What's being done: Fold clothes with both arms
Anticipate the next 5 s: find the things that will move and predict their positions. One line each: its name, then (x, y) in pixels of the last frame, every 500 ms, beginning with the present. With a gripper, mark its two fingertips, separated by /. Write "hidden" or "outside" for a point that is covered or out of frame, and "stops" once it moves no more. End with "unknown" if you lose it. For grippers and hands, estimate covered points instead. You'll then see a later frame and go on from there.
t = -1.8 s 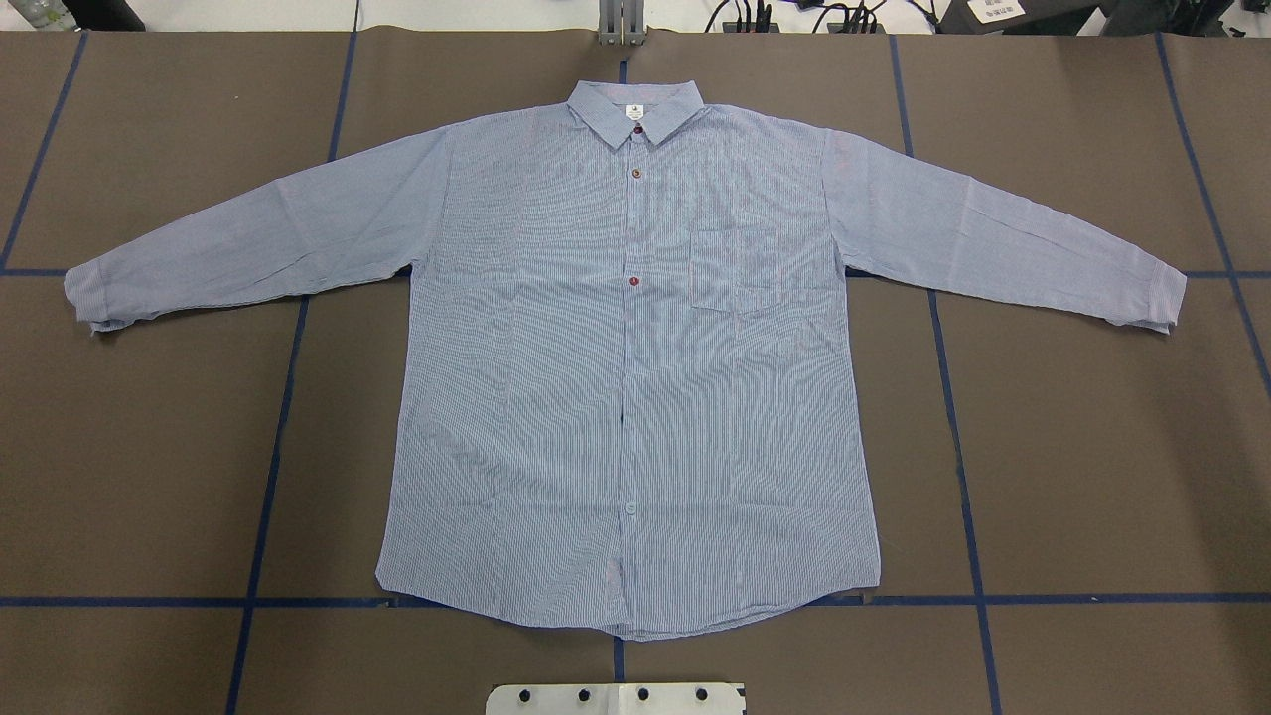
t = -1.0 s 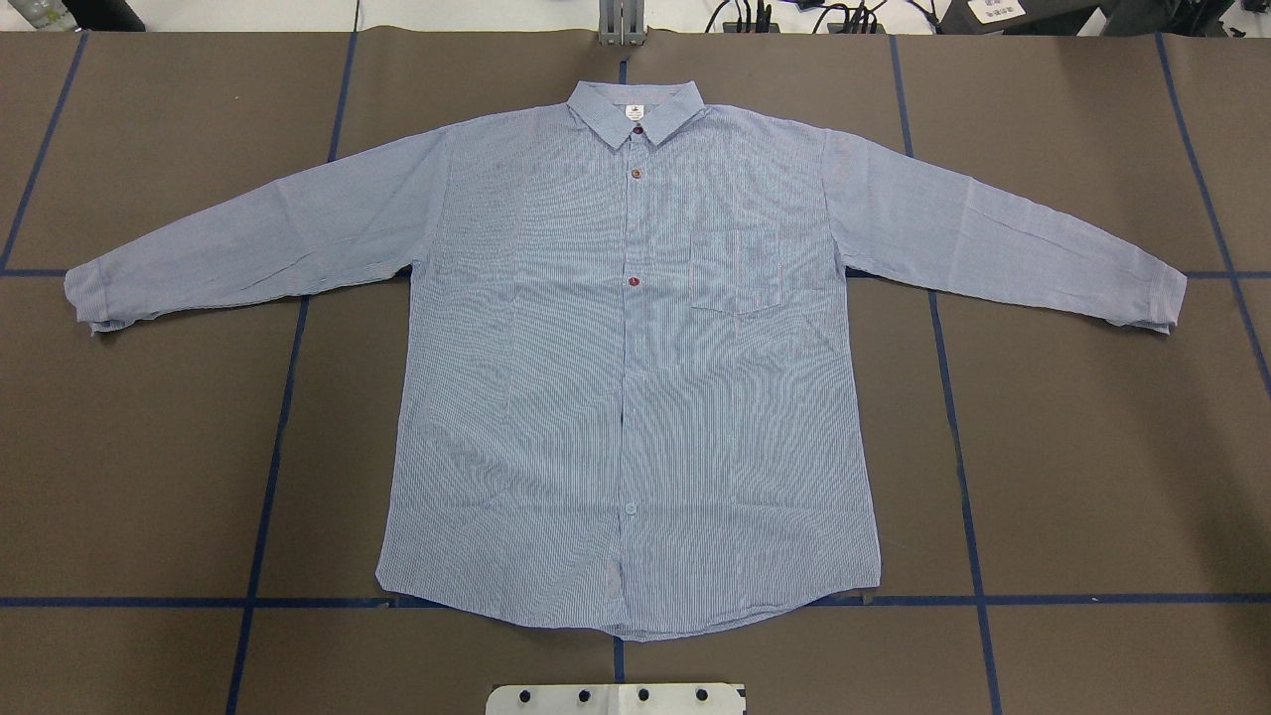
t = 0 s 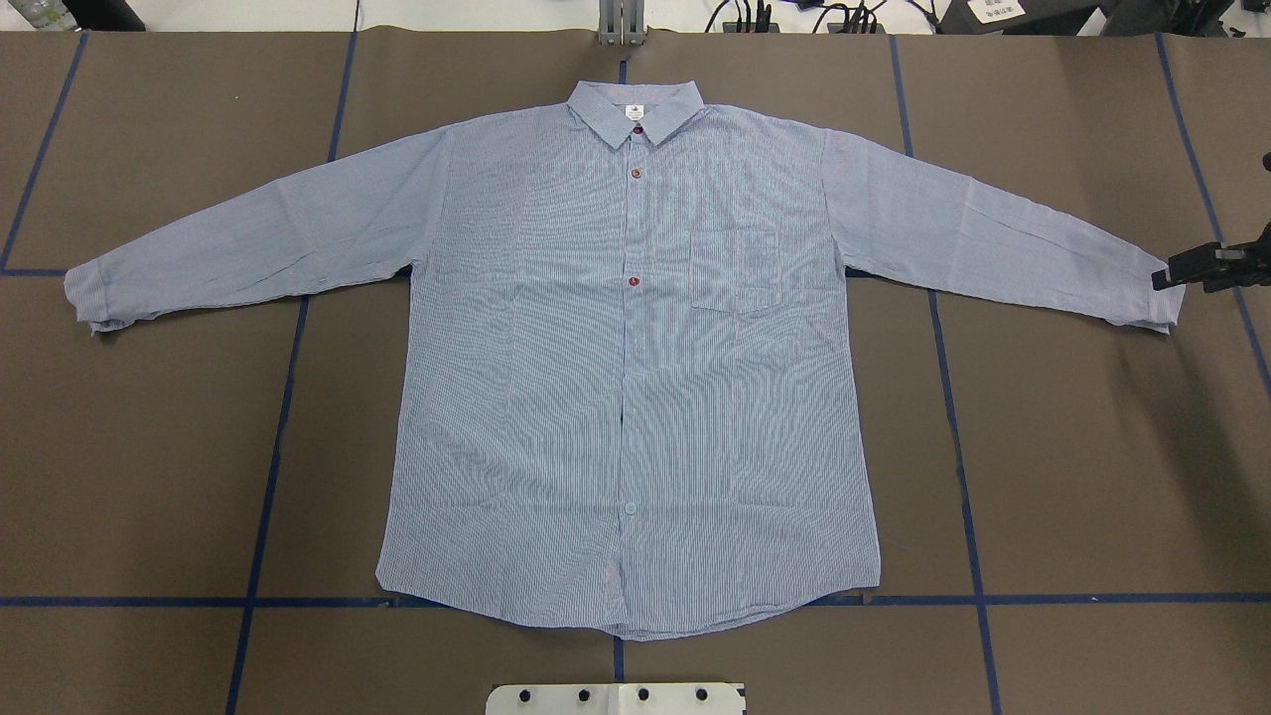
light blue striped shirt: (628, 350) (628, 350) (628, 350) (628, 350) (628, 350) (628, 350) (620, 350) (607, 354) (595, 358) stops
robot's right gripper: (1146, 287)/(1195, 290) (1130, 304)/(1172, 306) (1126, 318)/(1167, 319) (1128, 324)/(1167, 325) (1136, 327)/(1151, 327) (1110, 295)/(1112, 295) (966, 213)/(968, 213) (766, 192)/(769, 193) (616, 209)/(619, 209) (568, 237)/(570, 237) (520, 233)/(547, 233)

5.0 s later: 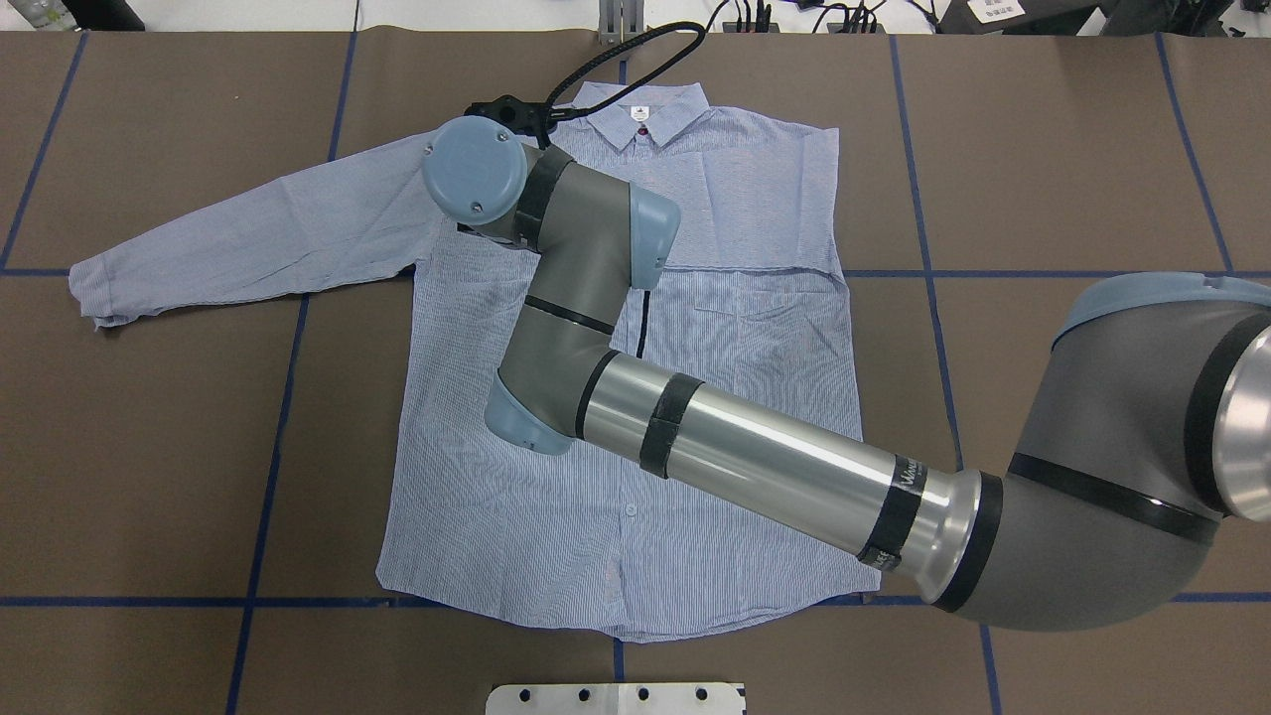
robot's left gripper: outside outside outside outside outside outside/(36, 287) (50, 305)/(111, 303) (77, 308)/(123, 306) (84, 308)/(124, 306) (108, 306)/(112, 306) (132, 305)/(133, 305)
robot's right gripper: (514, 232)/(547, 232) (509, 210)/(581, 208) (622, 148)/(695, 144) (817, 132)/(893, 118) (1036, 176)/(1109, 153) (1097, 190)/(1169, 167) stops

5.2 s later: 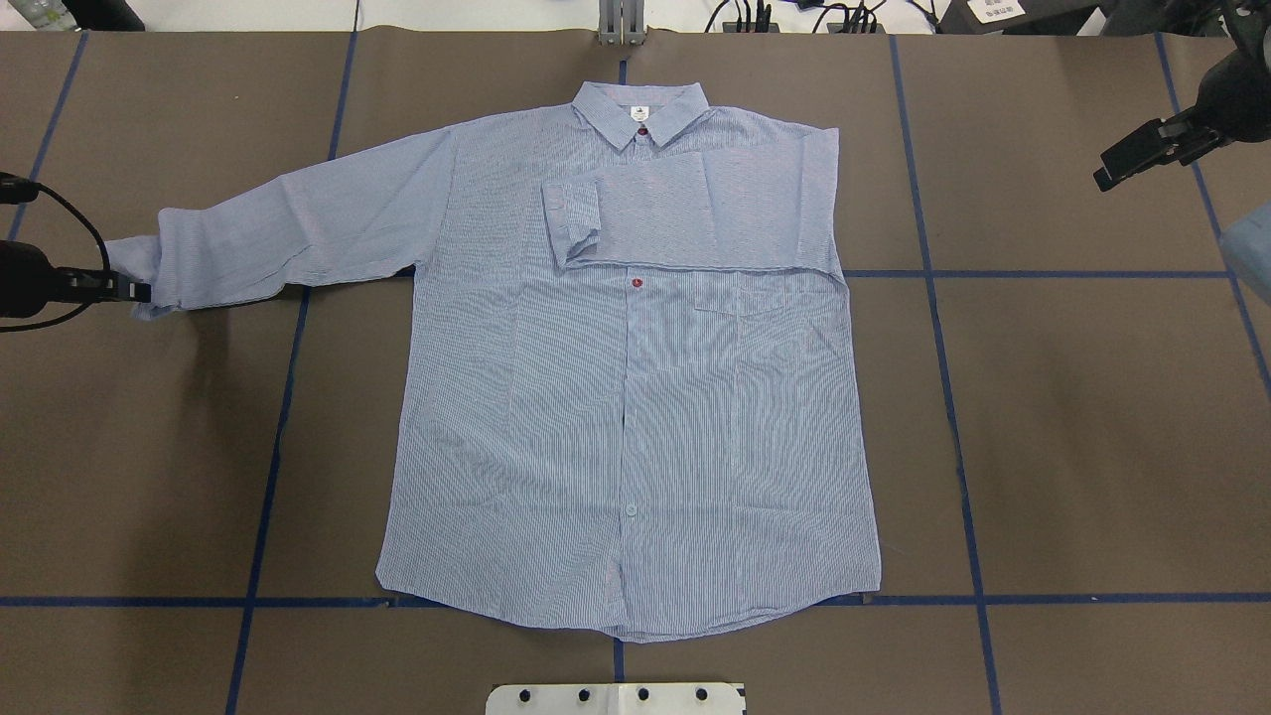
light blue striped shirt: (594, 362) (605, 363) (624, 370) (631, 373) stops
robot's left gripper: (151, 290)/(152, 290) (293, 196)/(294, 196) (503, 178)/(504, 178) (635, 180)/(636, 180) (693, 234)/(694, 234) (739, 276)/(786, 262) (718, 287)/(796, 270) (609, 304)/(689, 300) (459, 318)/(539, 330) (348, 350)/(428, 371) (263, 388)/(340, 410)
robot's right gripper: (1094, 186)/(1167, 163) (1094, 186)/(1167, 163) (1094, 186)/(1167, 164) (1093, 186)/(1167, 164) (1094, 187)/(1167, 165) (1093, 189)/(1166, 167) (1082, 189)/(1158, 173) (1008, 225)/(1088, 224) (931, 310)/(1015, 318) (885, 402)/(969, 413) (885, 454)/(971, 465)

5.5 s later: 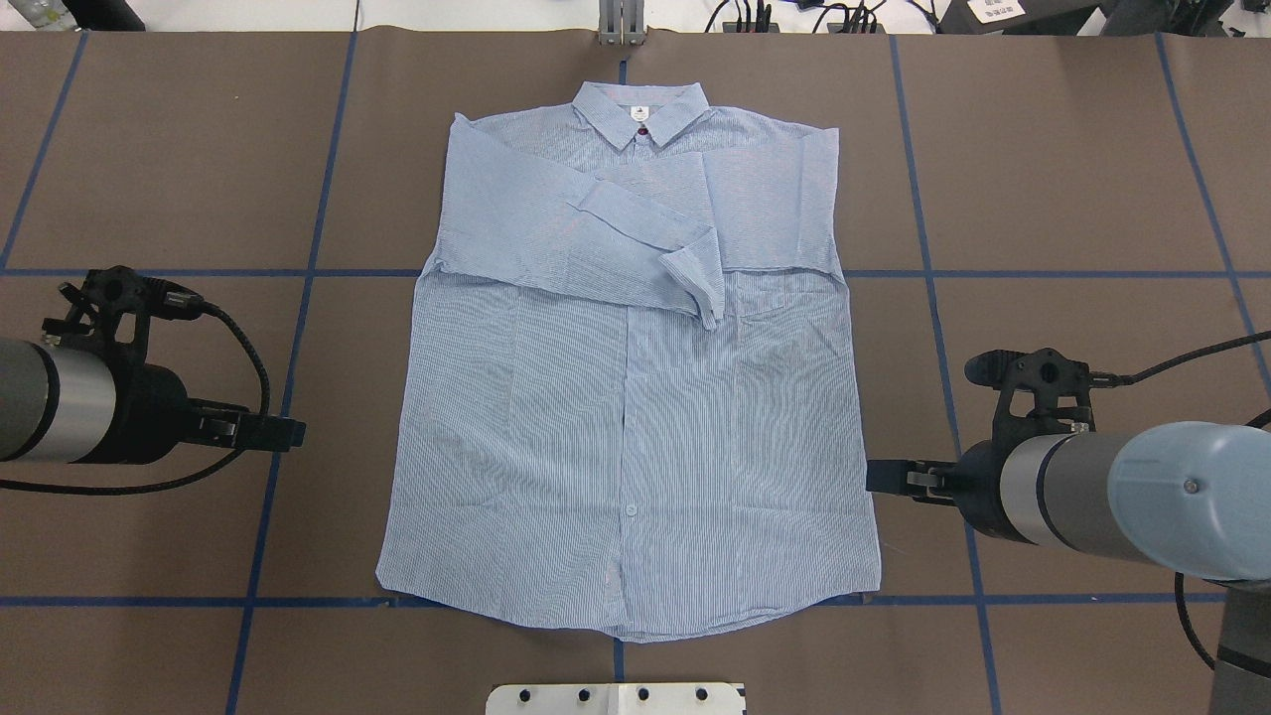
robot's left gripper: (223, 417)/(300, 433) (235, 468)/(308, 476) (296, 498)/(370, 503) (324, 522)/(401, 524) (345, 530)/(424, 531) (350, 534)/(430, 534) (355, 542)/(434, 538) (363, 555)/(441, 553) (378, 561)/(431, 559) (377, 564)/(423, 563) (378, 565)/(420, 564)
robot's right gripper: (873, 478)/(959, 490) (870, 486)/(956, 498) (872, 488)/(958, 500) (902, 499)/(985, 509) stops

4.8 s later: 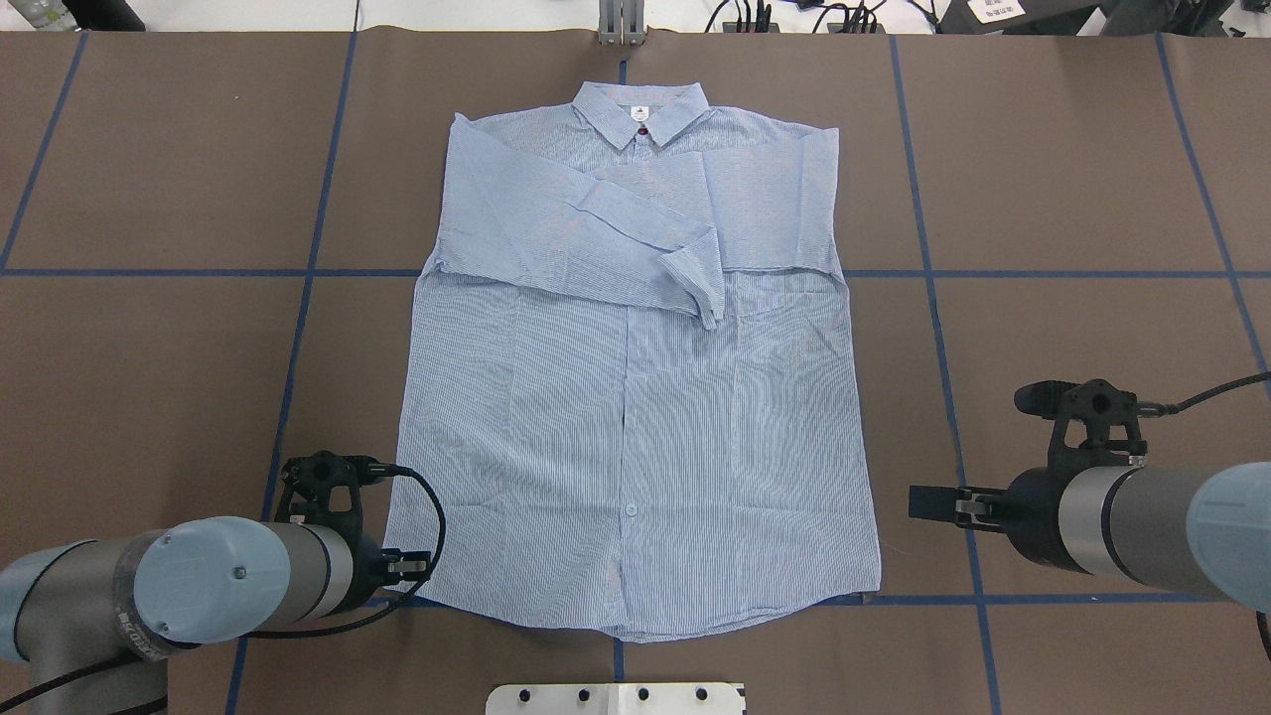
robot's left gripper: (377, 565)/(421, 564) (377, 566)/(419, 565) (377, 566)/(418, 565) (398, 565)/(408, 565) (400, 562)/(400, 562) (390, 562)/(393, 561) (369, 567)/(403, 566) (374, 567)/(405, 567) (376, 567)/(407, 567) (387, 567)/(397, 567) (390, 566)/(391, 566)
robot's right gripper: (908, 503)/(991, 513) (908, 503)/(991, 513) (908, 503)/(991, 513) (908, 503)/(991, 513) (908, 503)/(991, 513) (907, 504)/(991, 514) (907, 504)/(990, 514) (908, 504)/(991, 514) (908, 504)/(991, 514) (908, 505)/(991, 515) (903, 529)/(986, 541)

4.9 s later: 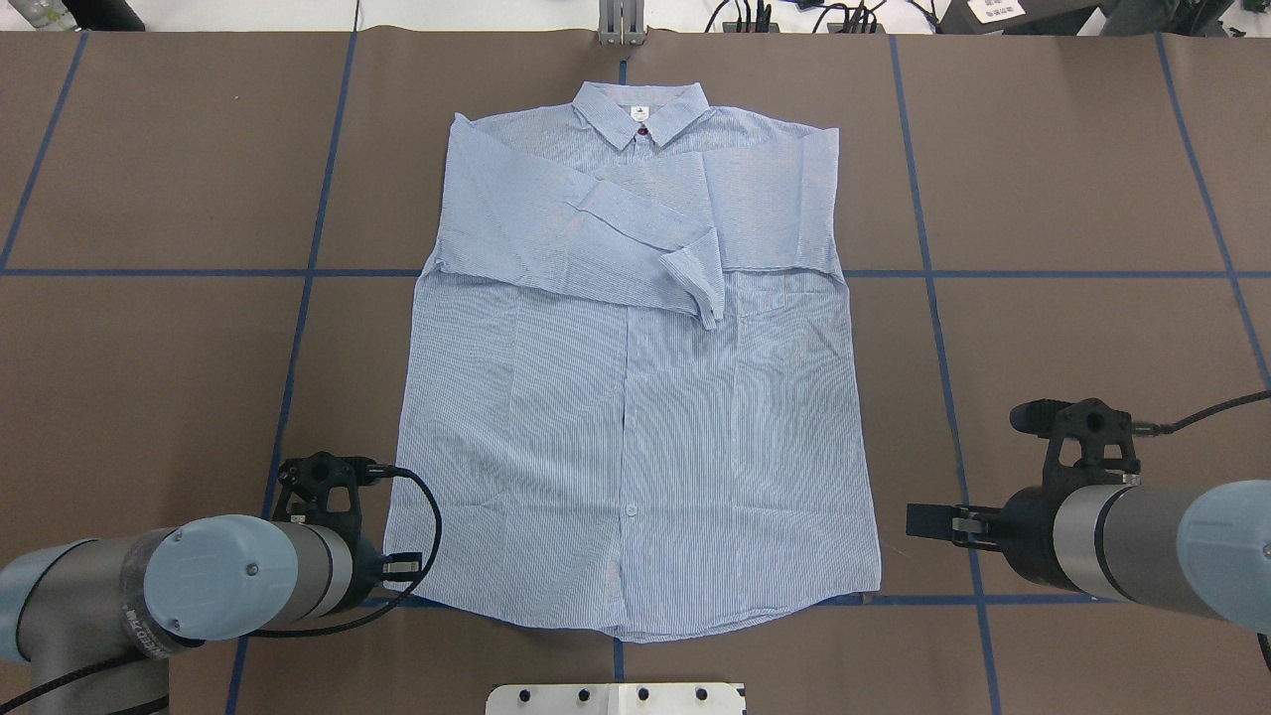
light blue striped shirt: (633, 375) (633, 375) (633, 375) (633, 375) (633, 375) (633, 375) (633, 375) (633, 375) (633, 376) (633, 377) (633, 429)
robot's left gripper: (390, 566)/(390, 566) (394, 564)/(395, 564) (396, 564)/(397, 564) (398, 563)/(399, 563) (397, 564)/(398, 564) (395, 564)/(396, 564) (396, 563)/(397, 563) (395, 563)/(396, 563) (395, 564)/(396, 564) (396, 563)/(397, 563) (377, 607)/(377, 607)
robot's right gripper: (906, 521)/(989, 532) (878, 565)/(956, 582) (868, 573)/(922, 584) (861, 568)/(898, 576) (854, 567)/(888, 574) (852, 571)/(885, 577) (854, 574)/(882, 578) (843, 573)/(869, 578) (846, 573)/(865, 576) (852, 573)/(854, 573) (875, 601)/(877, 602)

